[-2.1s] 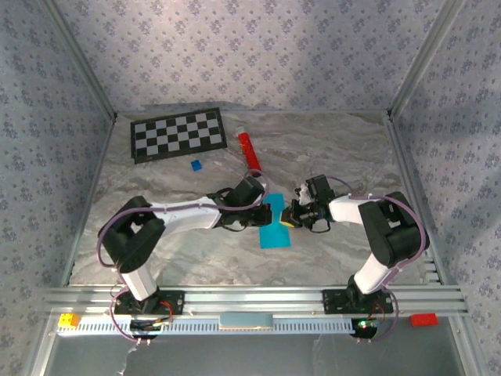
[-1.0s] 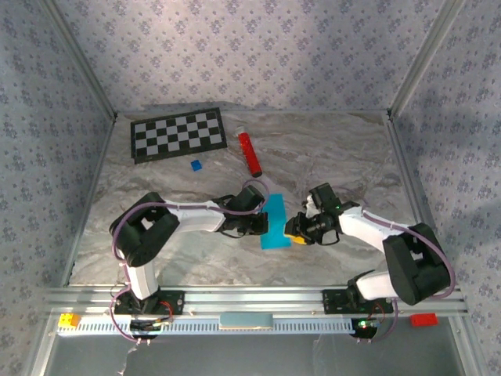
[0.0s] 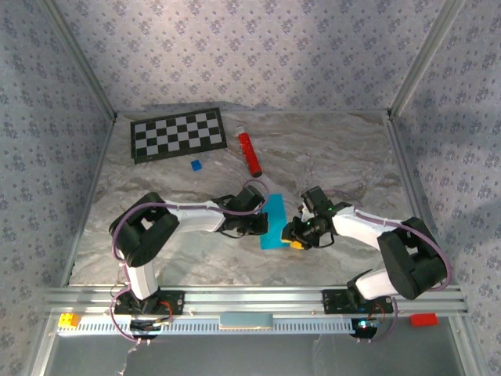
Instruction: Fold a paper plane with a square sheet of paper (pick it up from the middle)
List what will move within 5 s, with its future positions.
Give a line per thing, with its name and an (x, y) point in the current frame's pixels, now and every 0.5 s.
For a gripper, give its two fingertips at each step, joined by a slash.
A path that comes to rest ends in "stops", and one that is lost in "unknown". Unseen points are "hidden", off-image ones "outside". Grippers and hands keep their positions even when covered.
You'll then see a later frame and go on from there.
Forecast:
folded turquoise paper: (273, 222) (272, 221) (272, 221) (272, 222) (272, 222) (272, 222) (278, 218) (291, 215) (305, 211) (306, 210) (293, 213)
robot's left gripper: (268, 228)/(268, 228) (268, 228)/(268, 228) (268, 228)/(268, 228) (268, 228)/(268, 228) (267, 229)/(267, 229) (267, 229)/(267, 229) (261, 219)/(268, 219) (246, 211)/(255, 211) (236, 209)/(247, 208) (222, 213)/(236, 211) (200, 218)/(215, 214)
robot's right gripper: (283, 240)/(291, 244) (276, 230)/(284, 233) (276, 222)/(284, 227) (279, 221)/(284, 224) (281, 221)/(283, 223) (281, 221)/(282, 221) (287, 219)/(288, 219) (300, 209)/(300, 209) (309, 210)/(309, 210) (315, 203)/(315, 203) (287, 209)/(287, 209)

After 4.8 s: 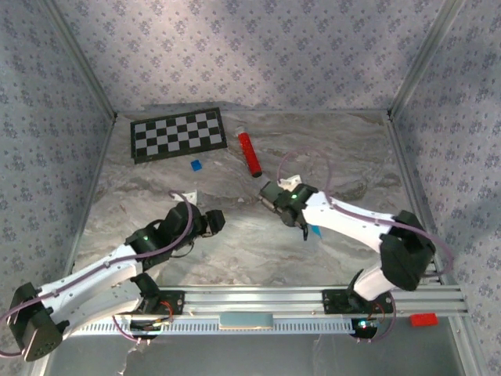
folded turquoise paper: (302, 211) (279, 216) (255, 220) stops
robot's left gripper: (208, 216)/(222, 213) (190, 220)/(206, 215) (195, 225)/(211, 221) (217, 224)/(231, 222) (231, 223)/(242, 221) (236, 222)/(247, 218) (238, 223)/(248, 218) (241, 224)/(249, 221) (243, 222)/(249, 219) (242, 215)/(248, 212) (243, 217)/(249, 213)
robot's right gripper: (307, 206)/(308, 206) (257, 216)/(257, 216) (244, 203)/(256, 201) (272, 209)/(275, 210) (266, 218)/(267, 219) (267, 221)/(268, 221) (267, 219)/(267, 220) (267, 219)/(267, 220) (267, 220)/(267, 220) (268, 217)/(270, 218) (271, 227)/(272, 227)

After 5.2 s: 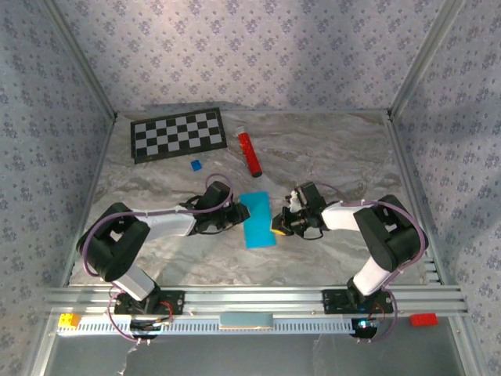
folded turquoise paper: (258, 220) (258, 220) (258, 220) (258, 220) (261, 218) (261, 218) (259, 220) (253, 219) (247, 217) stops
robot's left gripper: (243, 217)/(250, 214) (244, 221)/(250, 217) (244, 220)/(249, 218) (245, 220)/(250, 217) (249, 217)/(253, 214) (252, 214)/(253, 214) (250, 215)/(250, 215) (238, 215)/(238, 215) stops
robot's right gripper: (272, 228)/(273, 229) (272, 228)/(273, 228) (272, 228)/(273, 228) (272, 228)/(273, 228) (272, 228)/(272, 228) (272, 227)/(273, 228) (277, 215)/(286, 219) (267, 221)/(280, 218) (260, 220)/(278, 208) (239, 249)/(248, 231) (231, 244)/(238, 231)

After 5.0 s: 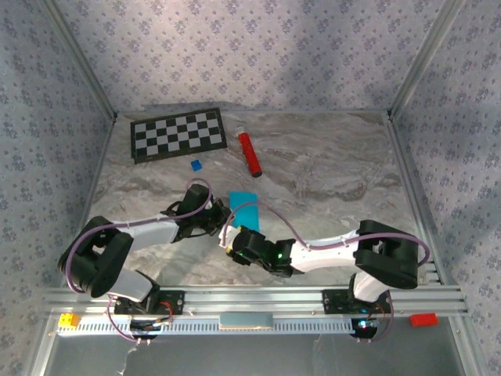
robot's left gripper: (235, 215)/(235, 215) (234, 216)/(234, 216) (234, 215)/(234, 215) (222, 220)/(232, 212) (212, 209)/(220, 203) (228, 195)/(232, 192) (248, 203)/(248, 203) (249, 209)/(249, 209) stops
robot's right gripper: (231, 244)/(238, 231) (236, 238)/(240, 231) (238, 235)/(239, 234) (238, 231)/(239, 231) (243, 226)/(243, 226) (239, 234)/(239, 234) (237, 236)/(237, 236) (240, 235)/(241, 235) (247, 232)/(247, 232) (250, 230)/(250, 230) (251, 230)/(251, 230)

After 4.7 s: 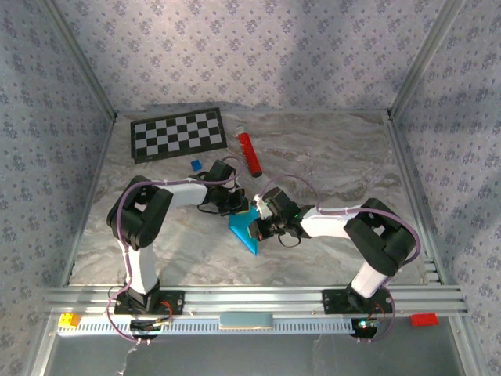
robot's left gripper: (250, 209)/(250, 209) (250, 209)/(250, 209) (250, 209)/(250, 209) (250, 209)/(250, 209) (249, 208)/(250, 208) (238, 199)/(245, 197) (232, 210)/(233, 209) (244, 215)/(244, 215) (245, 222)/(245, 222) (246, 220)/(246, 220) (245, 224)/(245, 224)

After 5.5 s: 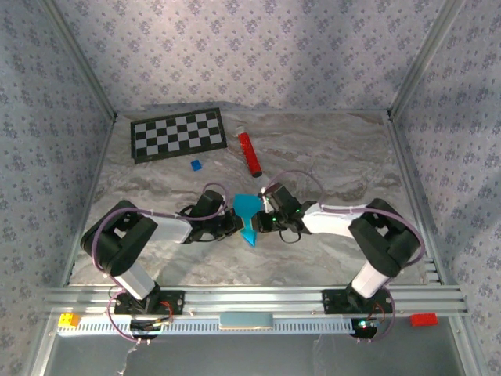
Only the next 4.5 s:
robot's right gripper: (255, 223)/(260, 222) (247, 230)/(248, 230) (244, 236)/(244, 236) (248, 240)/(248, 240) (251, 244)/(251, 244) (255, 243)/(255, 243) (252, 238)/(252, 238) (255, 240)/(256, 240) stops

